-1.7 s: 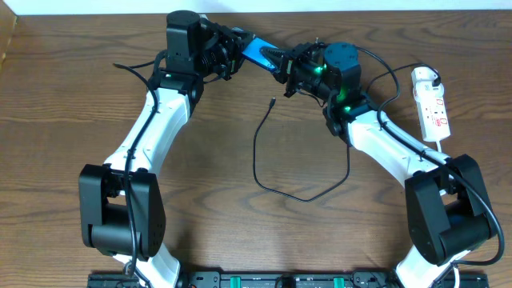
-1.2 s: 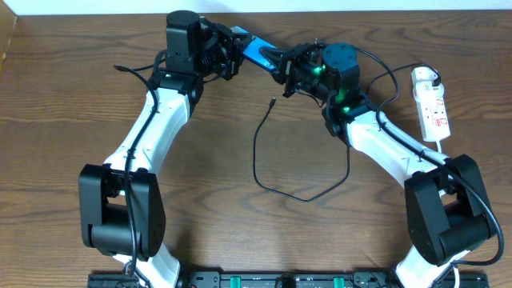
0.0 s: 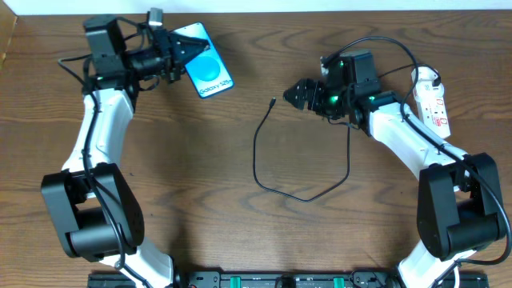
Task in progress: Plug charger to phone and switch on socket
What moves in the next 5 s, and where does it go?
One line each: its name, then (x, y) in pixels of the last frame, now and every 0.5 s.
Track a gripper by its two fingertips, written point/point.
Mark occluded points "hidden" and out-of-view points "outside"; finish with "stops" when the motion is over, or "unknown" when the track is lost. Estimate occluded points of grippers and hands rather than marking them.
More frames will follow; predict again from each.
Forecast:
blue-screen smartphone: (202, 61) (198, 61) (193, 61) stops
black charging cable: (348, 160) (348, 160) (348, 160) (348, 160) (348, 160) (348, 160) (351, 160) (354, 159) (356, 162) (359, 166) (359, 167)
robot's left gripper: (208, 46)/(209, 45) (196, 46)/(196, 45) stops
robot's right gripper: (284, 95)/(307, 103) (274, 75)/(304, 76) (256, 98)/(283, 102) (258, 102)/(273, 105) (260, 108)/(274, 110) (266, 108)/(273, 109) (263, 109)/(263, 109) (256, 95)/(256, 95) (280, 101)/(280, 101) (287, 119)/(287, 119) (283, 120)/(288, 120)

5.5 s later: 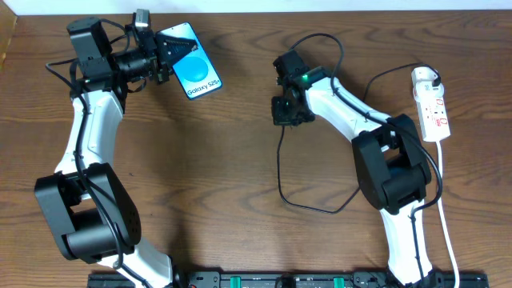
blue-screen smartphone: (190, 61) (190, 61) (187, 51) (184, 39) (188, 40) (190, 41) stops
black charging cable: (359, 167) (362, 161) (351, 152) (338, 144) (337, 143) (337, 142) stops
robot's left gripper: (196, 46)/(196, 46) (196, 46)/(196, 46) (193, 30)/(193, 29) (192, 25)/(192, 24) (198, 27)/(198, 26) (199, 27)/(199, 26) (202, 27)/(202, 26) (202, 27)/(202, 26) (202, 26)/(202, 25) (200, 27)/(200, 26) (210, 27)/(210, 27)
robot's right gripper: (281, 120)/(281, 120) (272, 105)/(272, 105) (260, 82)/(260, 82) (224, 99)/(224, 99) (223, 97)/(223, 97) (223, 96)/(223, 96) (223, 96)/(223, 96) (222, 94)/(222, 94) (222, 93)/(222, 93) (221, 91)/(221, 91) (216, 93)/(216, 93)

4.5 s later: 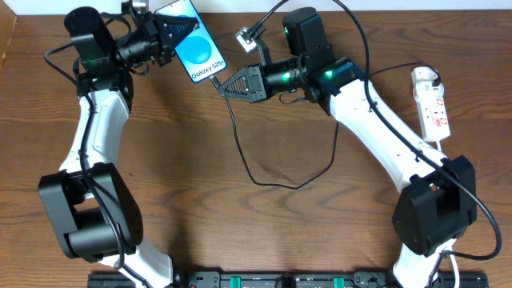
blue-screen smartphone: (190, 40) (192, 39) (194, 37) (195, 36) (196, 36) (199, 39) stops
robot's left gripper: (200, 27)/(200, 26) (210, 27)/(210, 27) (210, 26)/(210, 26) (209, 24)/(209, 23) (208, 23)/(208, 22) (214, 29)/(214, 29) stops
robot's right gripper: (221, 91)/(221, 91) (216, 93)/(216, 93) (216, 92)/(216, 92) (215, 87)/(215, 87) (215, 81)/(215, 81) (223, 82)/(231, 82) (218, 95)/(225, 89) (207, 100)/(208, 99) (207, 99)/(207, 99) (210, 97)/(210, 97) (210, 95)/(210, 95)

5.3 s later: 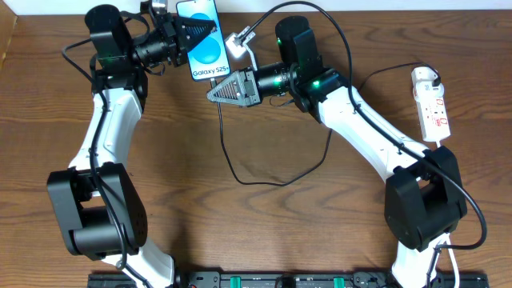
blue-screen smartphone: (203, 39) (209, 52) (215, 66) (235, 95) (241, 110) (243, 115) (247, 118) (249, 118) (222, 104) (165, 84) (155, 80)
black charging cable: (328, 140) (328, 144) (327, 149) (340, 164) (347, 171) (350, 173) (354, 174) stops
robot's left gripper: (218, 30)/(218, 29) (226, 36)/(226, 35) (228, 56)/(228, 55) (251, 88)/(252, 87) (245, 106)/(246, 105) (249, 111)/(250, 111) (246, 112)/(251, 110) (247, 112)/(250, 111) (225, 101)/(226, 100) (161, 69)/(161, 68) (156, 69)/(156, 69)
robot's right gripper: (210, 95)/(210, 95) (217, 89)/(223, 87) (252, 73)/(261, 74) (272, 90)/(287, 92) (283, 96)/(300, 98) (284, 97)/(301, 98) (285, 98)/(302, 99) (285, 98)/(302, 99) (263, 122)/(281, 119) (239, 161)/(255, 157) (239, 167)/(250, 166)

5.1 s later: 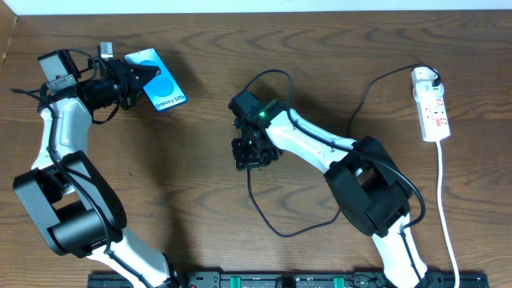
blue-screen smartphone: (156, 80) (157, 79) (167, 52) (183, 39) (184, 39) (186, 39) (188, 39) (190, 40) (191, 40) (192, 42) (199, 50)
black charging cable: (356, 174) (352, 166) (332, 147) (329, 143) stops
robot's left gripper: (156, 69)/(156, 69) (158, 68)/(158, 68) (174, 33)/(174, 33) (188, 30)/(188, 30) (189, 30)/(189, 30) (190, 31)/(190, 30) (196, 31)/(196, 31) (197, 32)/(197, 32) (197, 33)/(197, 33) (199, 34)/(199, 33) (203, 37)/(203, 36)
robot's right gripper: (239, 167)/(248, 166) (230, 139)/(230, 139) (208, 115)/(208, 115) (206, 107)/(206, 107) (211, 98)/(211, 98) (211, 98)/(211, 98) (210, 98)/(210, 98) (209, 98)/(209, 98) (209, 98)/(209, 98) (208, 97)/(208, 97) (217, 105)/(221, 105)

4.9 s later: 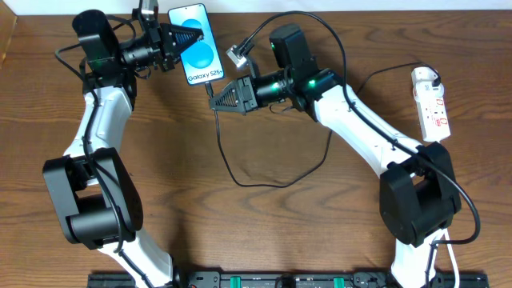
blue-screen smartphone: (196, 45) (212, 68) (227, 92) (235, 107) (237, 116) (238, 118) (237, 118) (234, 118) (233, 118) (224, 118) (218, 118)
black charging cable: (329, 141) (335, 150) (341, 159) (347, 167) (350, 171) stops
robot's left gripper: (203, 37)/(203, 36) (206, 51)/(206, 51) (231, 86)/(231, 86) (239, 103)/(239, 102) (236, 112)/(237, 111) (234, 113)/(238, 108) (233, 113)/(239, 105) (218, 113)/(228, 103) (213, 112)/(225, 102) (197, 113)/(212, 104) (191, 117)/(208, 109)
robot's right gripper: (213, 105)/(216, 105) (252, 93)/(260, 94) (265, 102)/(276, 103) (268, 104)/(279, 105) (268, 105)/(279, 105) (269, 105)/(281, 106) stops

